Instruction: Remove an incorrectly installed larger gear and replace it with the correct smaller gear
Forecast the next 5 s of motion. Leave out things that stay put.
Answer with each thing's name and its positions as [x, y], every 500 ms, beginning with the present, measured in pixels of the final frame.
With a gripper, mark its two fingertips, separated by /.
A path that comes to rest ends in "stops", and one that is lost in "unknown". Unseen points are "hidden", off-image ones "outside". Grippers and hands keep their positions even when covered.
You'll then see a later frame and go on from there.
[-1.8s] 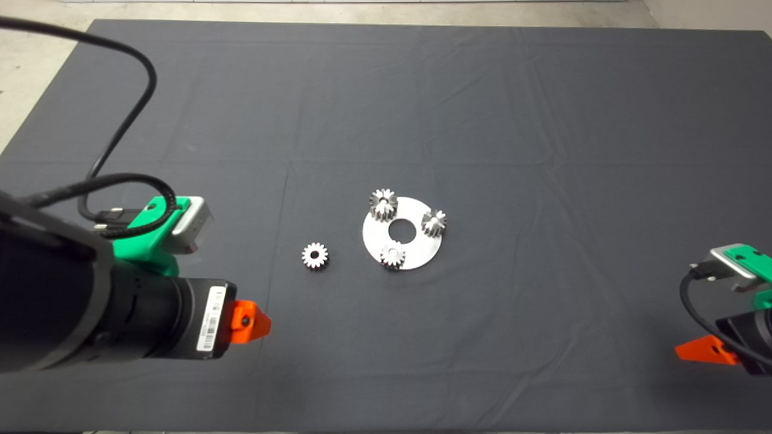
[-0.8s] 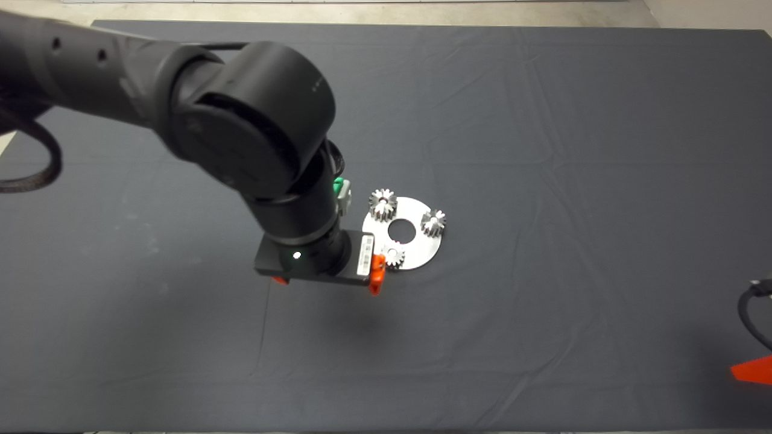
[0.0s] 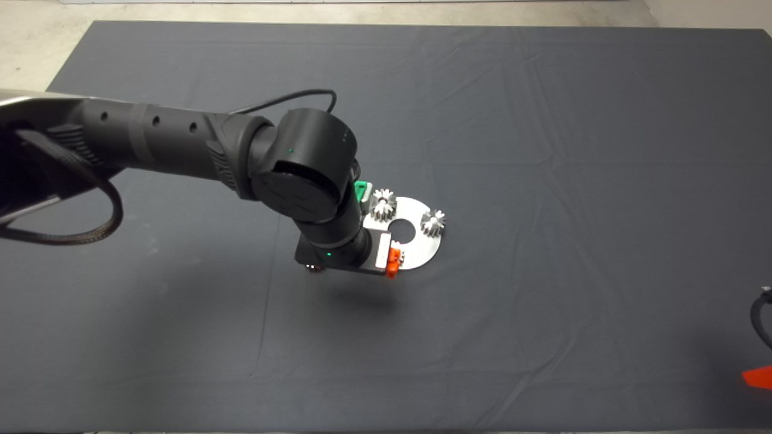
large silver gear: [382, 204] [382, 204] [382, 204] [382, 204] [382, 204] [382, 204] [382, 204] [382, 204] hidden hidden [392, 186]
small silver gear: [315, 256] [315, 256] [315, 256] [315, 256] [315, 256] [315, 256] [315, 256] [316, 256] [328, 258] stops
silver ring plate with gears on pins: [402, 233] [402, 233] [402, 233] [402, 233] [402, 233] [402, 233] [402, 233] [402, 232] [411, 223] [415, 213] [416, 207]
left gripper: [314, 264]/[393, 274] [296, 254]/[370, 263] [280, 247]/[349, 255] [282, 252]/[345, 260] [289, 256]/[349, 265] [294, 257]/[344, 265] [299, 258]/[341, 265] [305, 256]/[351, 263] [333, 244]/[380, 258] [341, 231]/[393, 249] [325, 215]/[381, 233]
right gripper: [742, 373]/[747, 383] [742, 373]/[747, 383] [742, 373]/[747, 383] [742, 373]/[746, 383] [741, 372]/[745, 383] [741, 371]/[745, 382] [741, 371]/[745, 382] [739, 371]/[744, 382] [740, 372]/[745, 383] [736, 371]/[741, 382] [726, 370]/[731, 380]

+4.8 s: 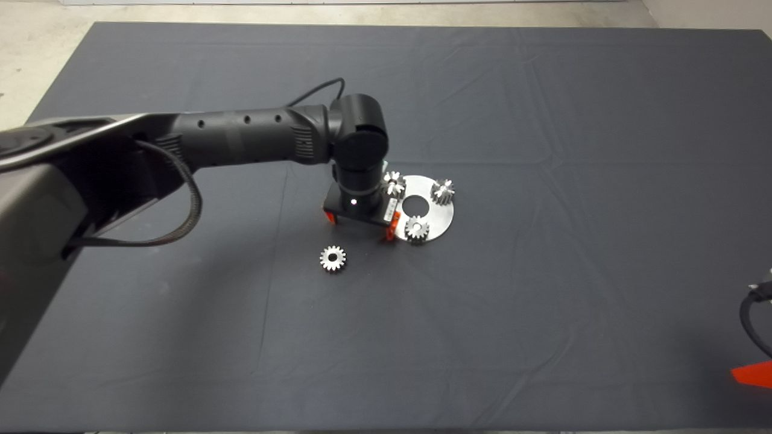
left gripper: [333, 223]/[390, 240] [315, 203]/[371, 222] [323, 187]/[382, 206] [333, 164]/[394, 184] [334, 171]/[392, 188] [334, 171]/[392, 189] [339, 166]/[398, 182] [344, 142]/[408, 158] [353, 168]/[413, 180] [358, 175]/[416, 186] [363, 182]/[418, 191]
right gripper: [731, 370]/[736, 381] [719, 369]/[724, 379] [706, 365]/[711, 375] [694, 361]/[699, 372] [690, 360]/[695, 371] [689, 360]/[694, 371] [678, 358]/[683, 368] stops

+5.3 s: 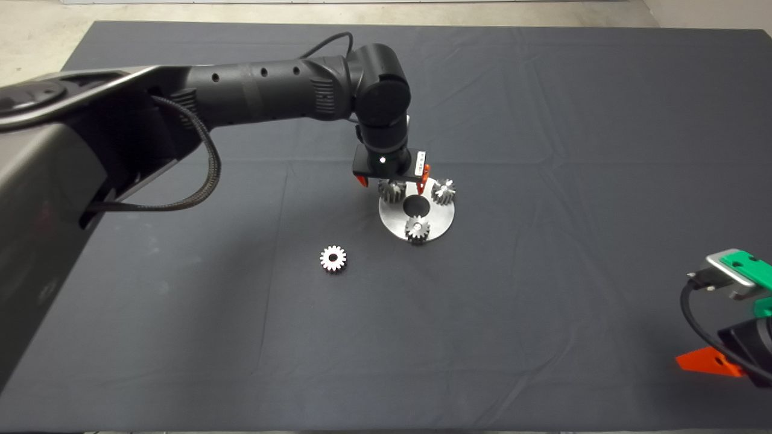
left gripper: [365, 186]/[420, 194] [366, 194]/[418, 202] [367, 200]/[416, 207] [366, 188]/[410, 196] stops

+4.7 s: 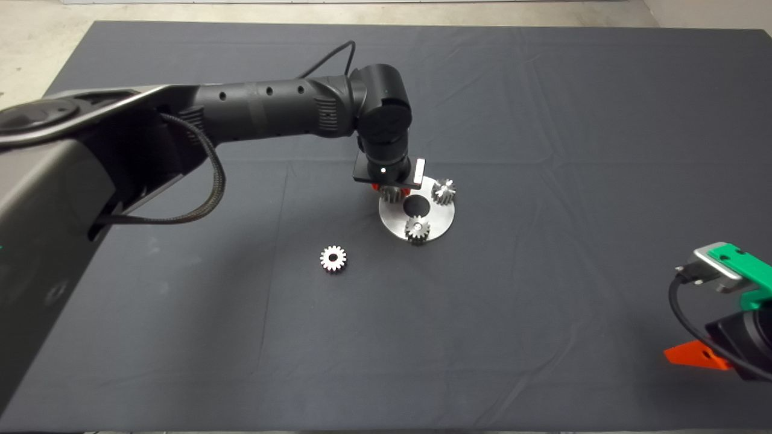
large silver gear: [392, 186] [391, 190] [386, 190] [367, 195] [350, 193] [401, 203] [394, 181] [336, 170] [284, 194] [272, 240] [288, 237]
silver ring plate with gears on pins: [416, 207] [416, 210] [414, 212] [397, 211] [378, 207] stops
left gripper: [378, 192]/[405, 197] [378, 193]/[404, 199] [373, 191]/[400, 200] [354, 195]/[381, 204] [337, 193]/[363, 203] [386, 200]/[415, 207] [380, 178]/[410, 188] [322, 171]/[352, 178] [270, 197]/[300, 201] [258, 244]/[288, 246] [275, 240]/[304, 242]
right gripper: [663, 351]/[668, 362] [663, 351]/[668, 362] [663, 351]/[668, 362] [663, 351]/[668, 361] [660, 350]/[665, 360] [656, 350]/[661, 360] [656, 350]/[661, 360] [658, 350]/[663, 360] [658, 345]/[662, 355] [659, 347]/[663, 358] [643, 341]/[648, 352]

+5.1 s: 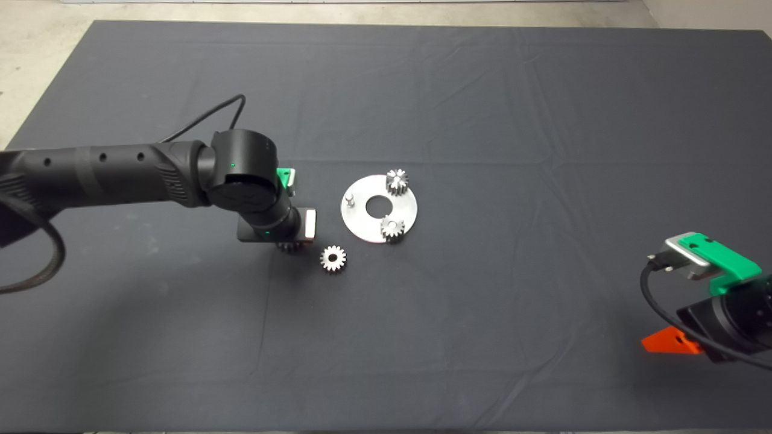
left gripper: [277, 239]/[306, 241] [282, 227]/[314, 229] [292, 230]/[326, 233] [305, 241]/[342, 244] [314, 250]/[353, 252] [311, 252]/[350, 254] [309, 255]/[348, 257] [310, 264]/[349, 266] [313, 261]/[350, 264] [316, 259]/[352, 261] [318, 257]/[352, 259]

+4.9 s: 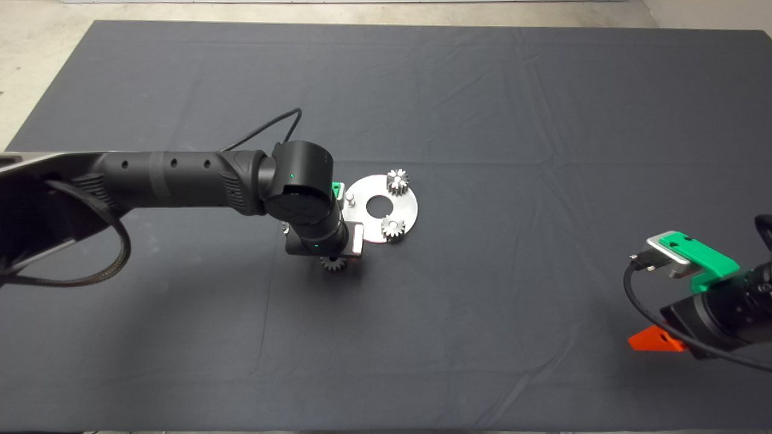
small silver gear: [333, 259] [330, 260] [327, 260] [325, 260] [324, 260] [322, 261] [322, 264] hidden [322, 264] stops
left gripper: [318, 257]/[353, 259] [316, 257]/[347, 260] [314, 258]/[340, 260] [310, 256]/[338, 259] [307, 255]/[335, 257] [304, 254]/[334, 257] [304, 267]/[343, 271] [305, 274]/[348, 278] [300, 265]/[341, 267] [301, 264]/[337, 265] [302, 263]/[332, 264]

